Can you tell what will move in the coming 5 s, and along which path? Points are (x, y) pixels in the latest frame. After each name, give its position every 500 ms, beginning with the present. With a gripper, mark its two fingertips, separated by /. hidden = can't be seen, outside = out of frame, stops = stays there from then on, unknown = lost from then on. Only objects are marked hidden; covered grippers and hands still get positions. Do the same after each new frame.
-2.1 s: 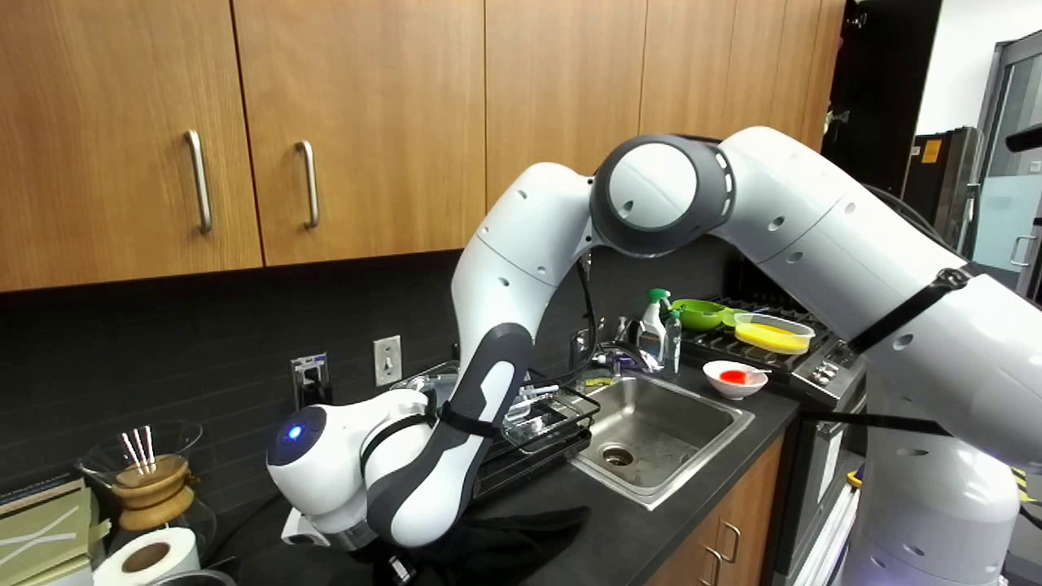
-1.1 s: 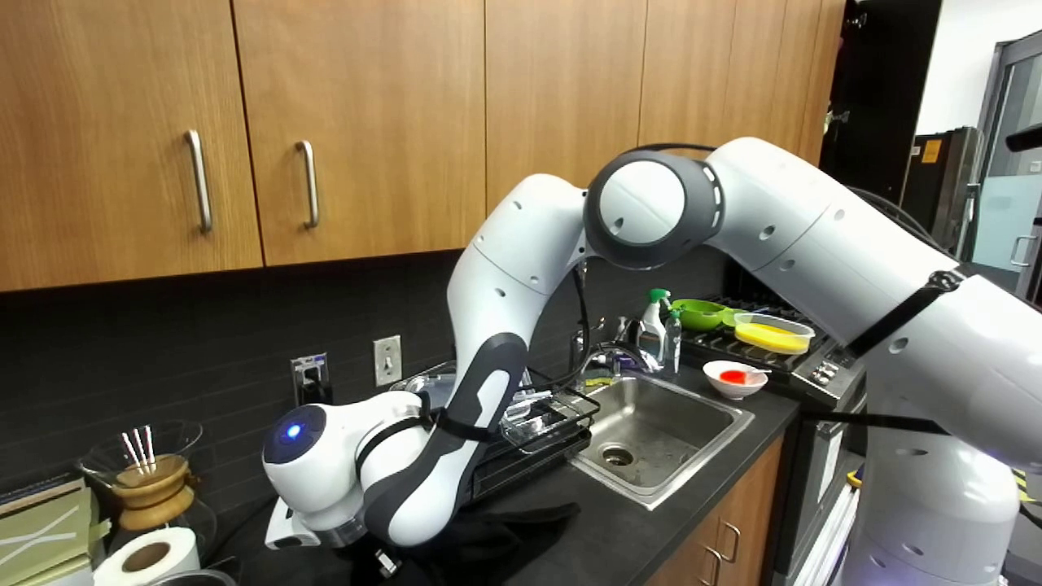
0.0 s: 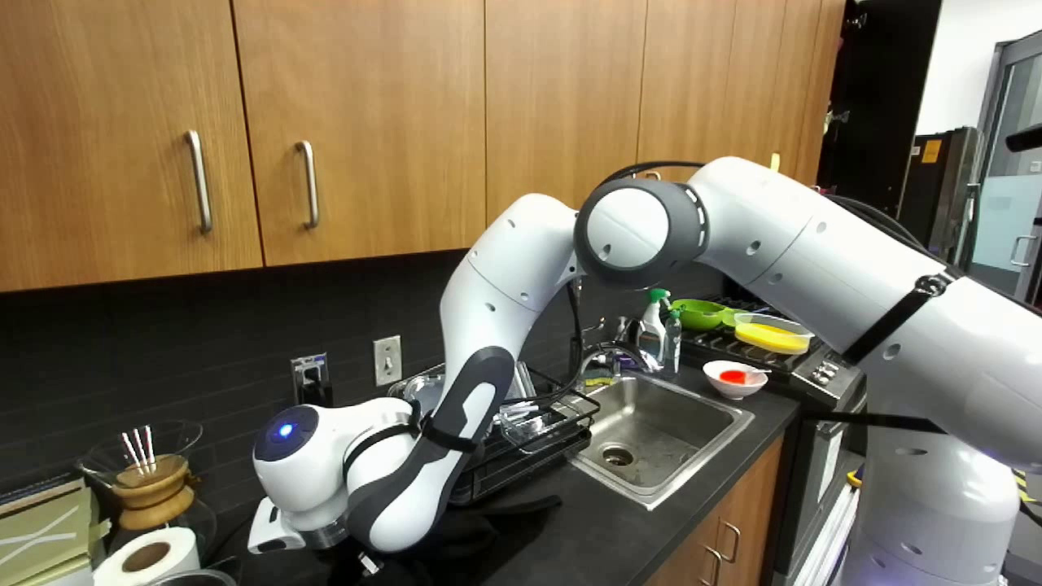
gripper: (361, 572)/(363, 574) (348, 568)/(350, 570) (338, 564)/(340, 566) (334, 566)/(336, 568) (335, 570)/(338, 572) (340, 580)/(342, 582) outside outside outside outside (383, 584)/outside

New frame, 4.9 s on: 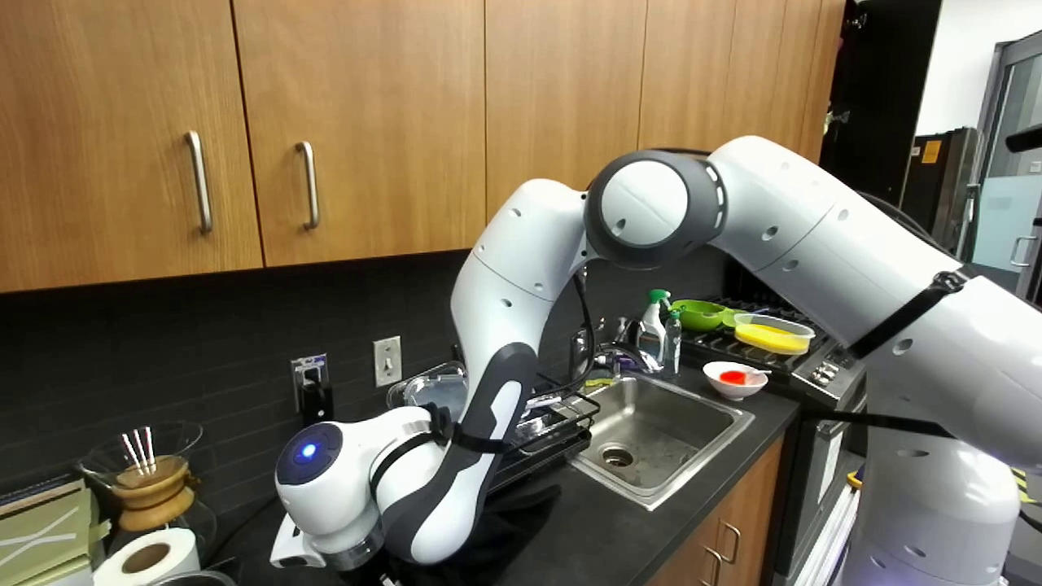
gripper: outside (373, 574)/(376, 577) (361, 568)/(364, 570) (358, 567)/(361, 569) (361, 573)/(363, 576) outside outside outside outside (383, 578)/(385, 581) (368, 570)/(370, 573)

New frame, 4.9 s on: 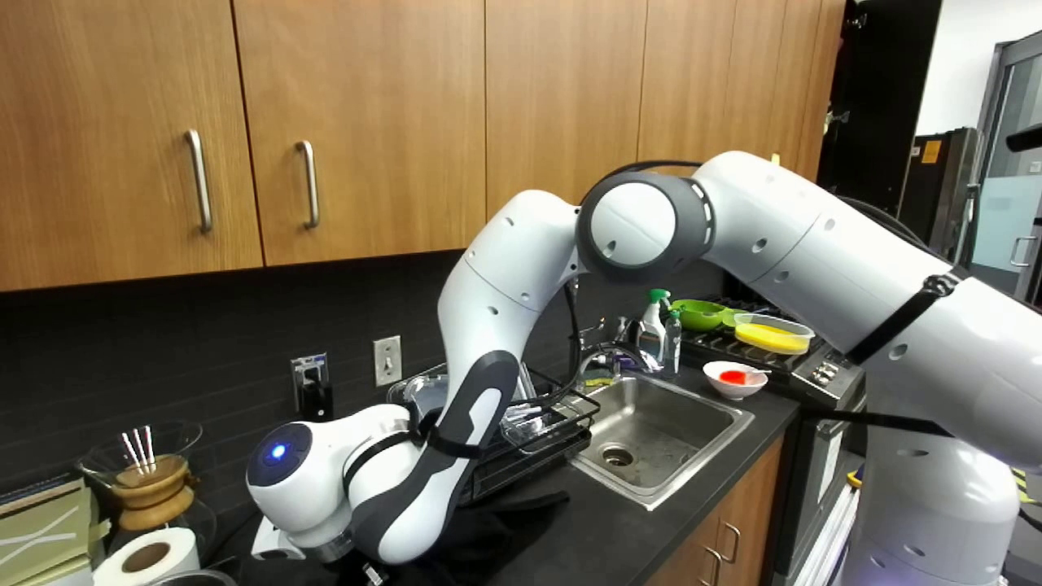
black cloth: (458, 545) (453, 545) (451, 545) (451, 545) (452, 545) (456, 545) (462, 545) (468, 545) (473, 545) stops
gripper: (372, 573)/(374, 575) (360, 561)/(362, 564) (356, 559)/(359, 562) (358, 564)/(360, 567) (359, 567)/(361, 570) (363, 571)/(365, 574) (372, 579)/(374, 582) outside outside outside outside

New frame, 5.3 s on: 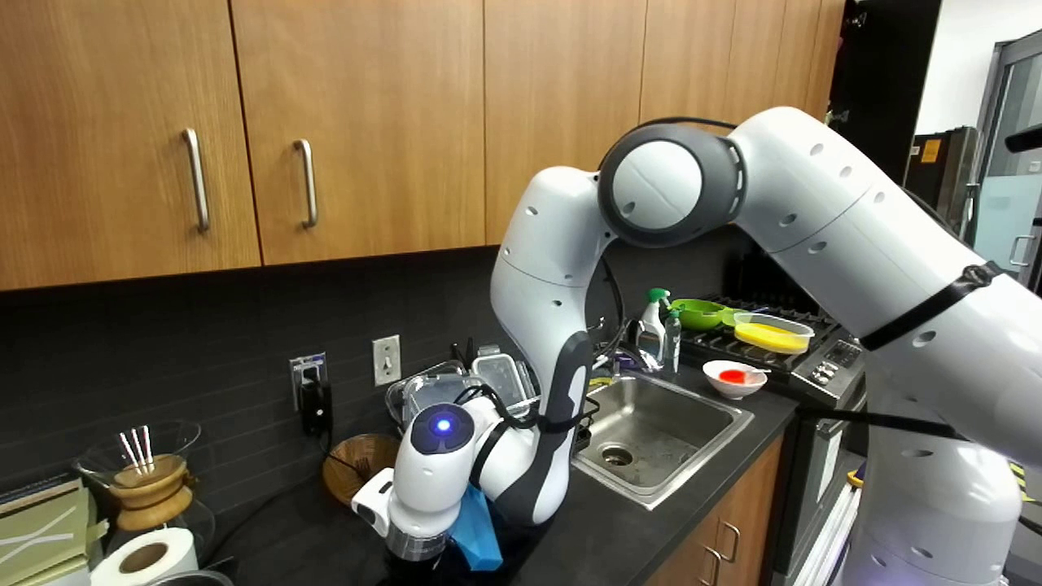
black cloth: (484, 547) (485, 549) (486, 553) (488, 557) (488, 562) (489, 568) (488, 571) (487, 572) (487, 573) stops

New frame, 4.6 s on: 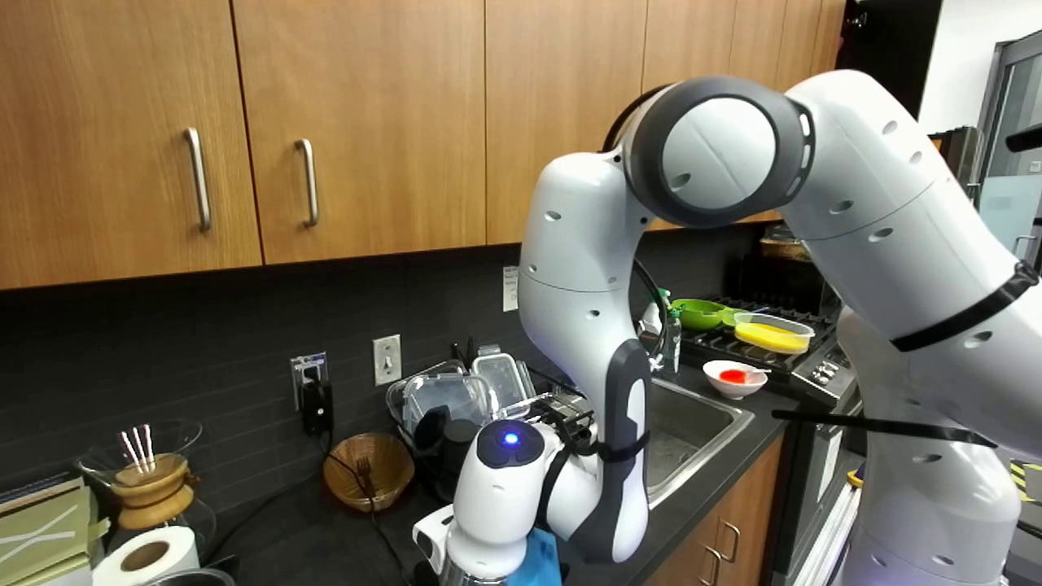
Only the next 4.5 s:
black cloth: (490, 576) (495, 578) (500, 578) (504, 577) (508, 575) (523, 564) (531, 557) stops

